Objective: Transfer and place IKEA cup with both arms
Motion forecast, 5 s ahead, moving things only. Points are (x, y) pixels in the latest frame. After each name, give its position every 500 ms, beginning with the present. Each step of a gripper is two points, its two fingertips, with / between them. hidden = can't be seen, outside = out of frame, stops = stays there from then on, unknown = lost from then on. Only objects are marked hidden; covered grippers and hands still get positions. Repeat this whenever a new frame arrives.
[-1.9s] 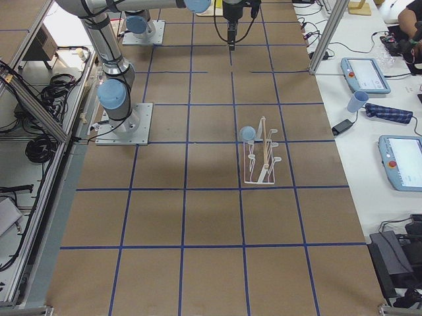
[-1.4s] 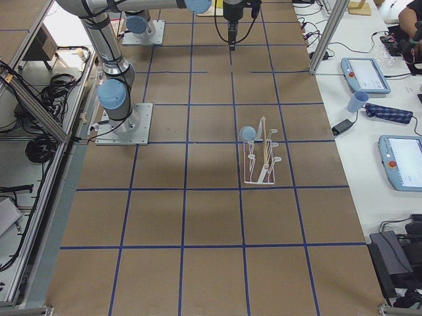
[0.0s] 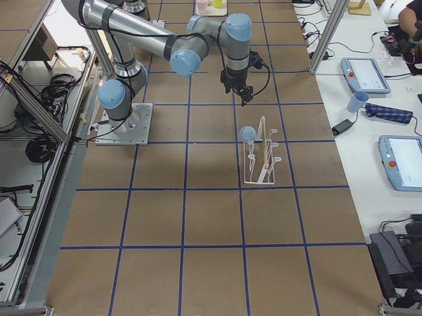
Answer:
light blue cup: (248, 134) (248, 134) (248, 134) (248, 134) (248, 134) (249, 136) (247, 134) (246, 133) (245, 132) (241, 105) (238, 78)
robot's right gripper: (229, 94)/(244, 106) (231, 118)/(250, 127) (235, 124)/(254, 132) (238, 127)/(257, 134) (240, 128)/(259, 136) (239, 130)/(257, 138) (240, 131)/(256, 138) (242, 131)/(255, 137) (241, 126)/(254, 132) (236, 108)/(249, 115) (233, 79)/(245, 88)

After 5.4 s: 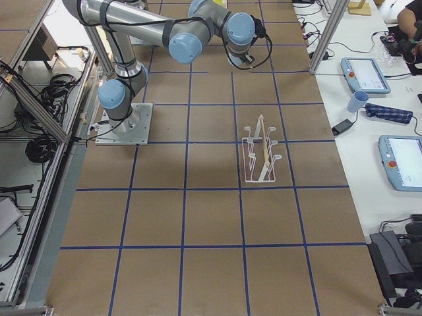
light blue cup: (235, 59) (234, 17) hidden hidden hidden hidden hidden hidden hidden hidden hidden
robot's right gripper: (233, 52)/(244, 63) (228, 16)/(237, 30) outside/(233, 3) outside outside stops

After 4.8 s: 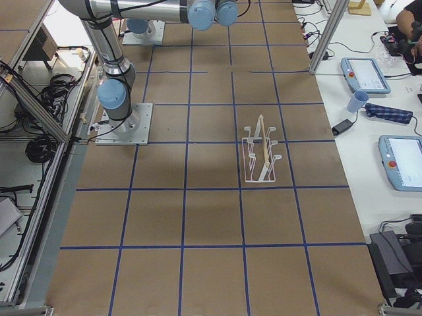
robot's left gripper: outside outside outside outside outside (215, 7)/(215, 7) (214, 5)/(214, 5) outside outside stops
robot's right gripper: outside outside outside outside outside outside/(229, 21) (222, 24)/(225, 45) (222, 35)/(223, 52) (231, 37)/(230, 50) stops

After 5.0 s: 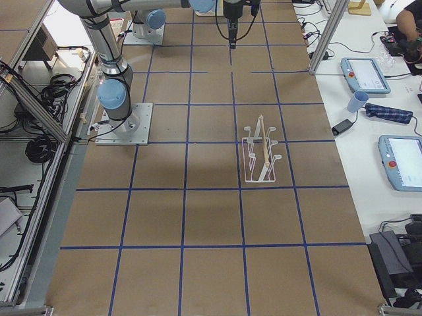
robot's left gripper: (215, 1)/(215, 1) (214, 2)/(214, 2) (215, 2)/(214, 3) (215, 2)/(214, 4) (215, 0)/(214, 4) outside/(214, 2) outside outside outside outside outside

